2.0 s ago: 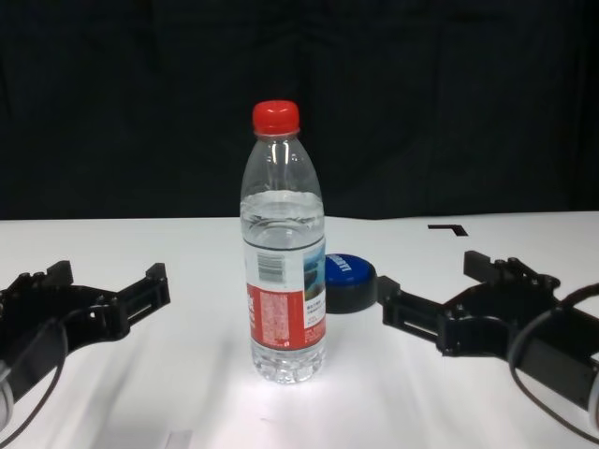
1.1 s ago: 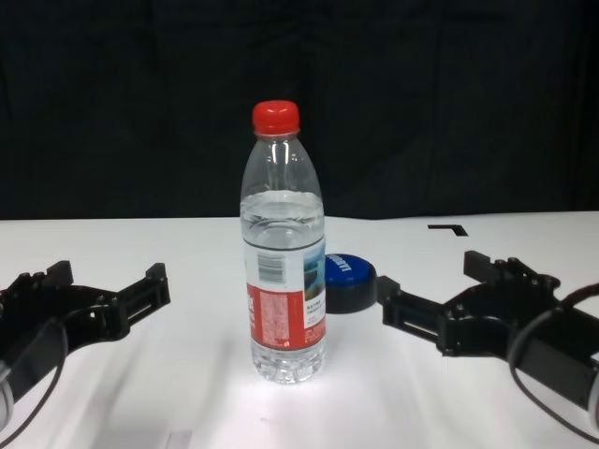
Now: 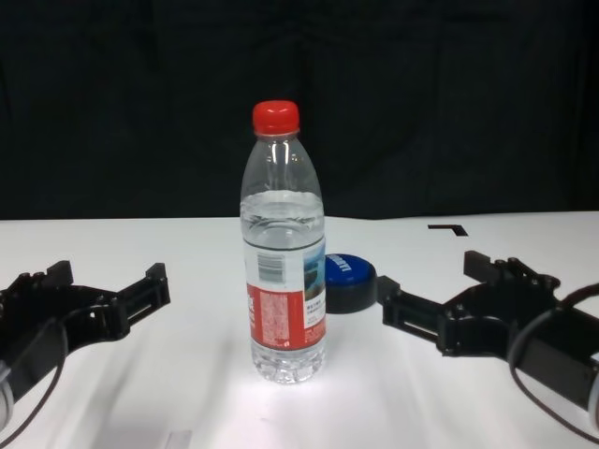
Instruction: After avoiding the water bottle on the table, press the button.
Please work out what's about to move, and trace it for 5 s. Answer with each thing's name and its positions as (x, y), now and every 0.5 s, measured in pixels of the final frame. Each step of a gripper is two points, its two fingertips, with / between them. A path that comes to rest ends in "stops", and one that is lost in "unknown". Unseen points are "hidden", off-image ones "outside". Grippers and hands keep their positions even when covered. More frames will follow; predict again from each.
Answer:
robot's left gripper: (42, 236)/(135, 260) (42, 236)/(135, 260) (37, 226)/(132, 250) (24, 207)/(122, 232) (17, 195)/(119, 223) (28, 188)/(130, 220) (56, 195)/(154, 231) (74, 210)/(169, 247) (91, 211)/(183, 248) (108, 206)/(197, 241) (127, 202)/(214, 236)

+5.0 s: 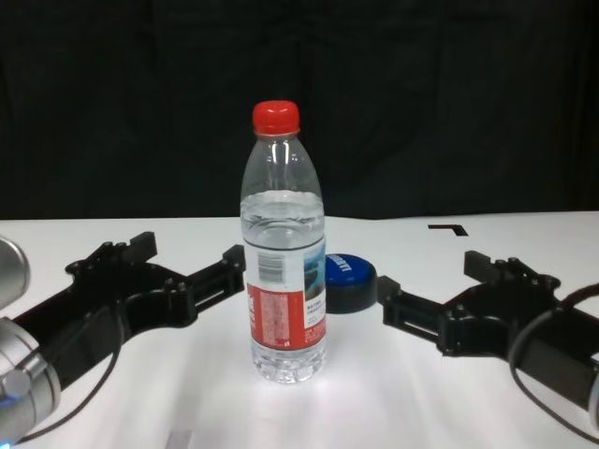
robot's left gripper: (129, 201)/(216, 235) (138, 198)/(224, 231) (144, 202)/(230, 235) (150, 201)/(235, 234) (156, 198)/(240, 231) (161, 197)/(244, 229) (158, 195)/(241, 226) (126, 186)/(214, 218) (63, 171)/(161, 203) outside/(103, 201) outside/(73, 216)

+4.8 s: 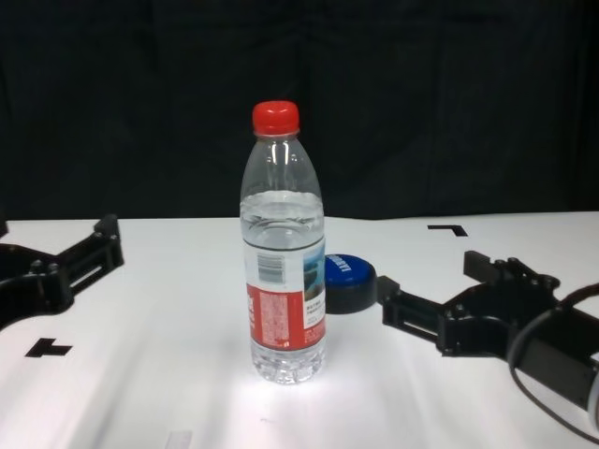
robot's left gripper: outside/(81, 209) outside/(66, 229) outside/(64, 252) outside/(66, 259) outside/(68, 248) outside/(73, 228) outside/(81, 215) outside/(90, 213) (5, 181)/(100, 209) (14, 176)/(107, 204) (22, 176)/(111, 204)

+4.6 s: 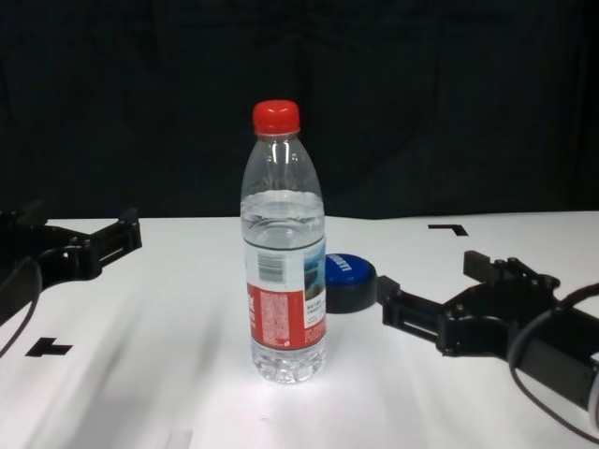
robot's left gripper: (16, 175)/(107, 204) (24, 176)/(113, 205) (36, 177)/(122, 206) (50, 176)/(132, 205) (66, 172)/(146, 201) (88, 166)/(164, 195) (104, 161)/(178, 190) (116, 157)/(188, 186) (129, 151)/(199, 181) (147, 147)/(214, 177) (160, 146)/(226, 175)

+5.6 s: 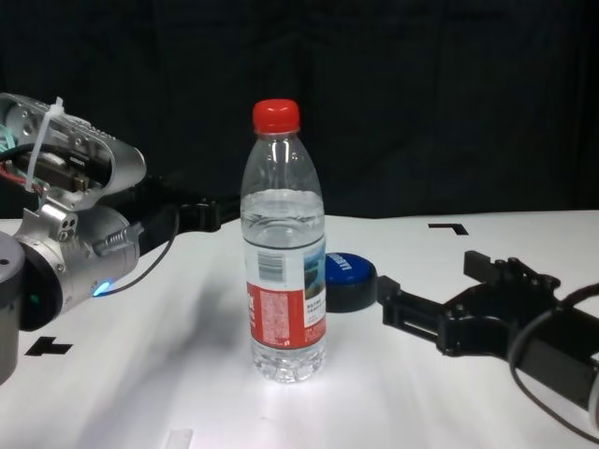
robot's left gripper: (168, 147)/(233, 176) (174, 151)/(238, 179) (178, 158)/(242, 185) (179, 164)/(242, 190) (173, 160)/(236, 187) (157, 154)/(222, 181) (136, 150)/(203, 177) (109, 151)/(179, 179) (83, 149)/(156, 178) (53, 147)/(133, 176) (28, 149)/(114, 178)

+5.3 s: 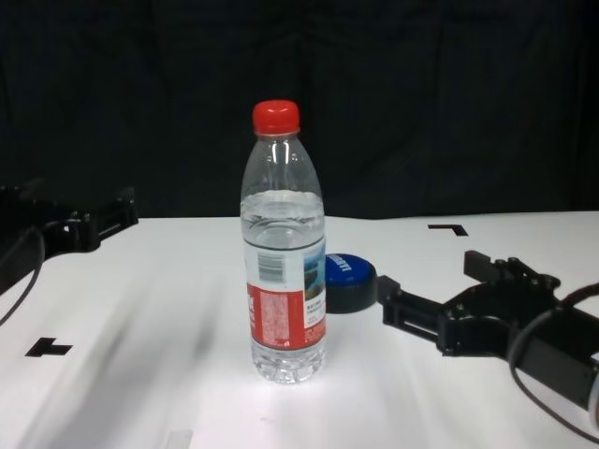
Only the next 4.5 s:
robot's left gripper: (20, 154)/(108, 183) (16, 165)/(105, 195) (14, 175)/(105, 204) (12, 179)/(105, 209) (10, 180)/(104, 211) (21, 183)/(115, 215) (29, 184)/(122, 216) (31, 189)/(125, 220) (38, 193)/(132, 225) (46, 200)/(140, 231)

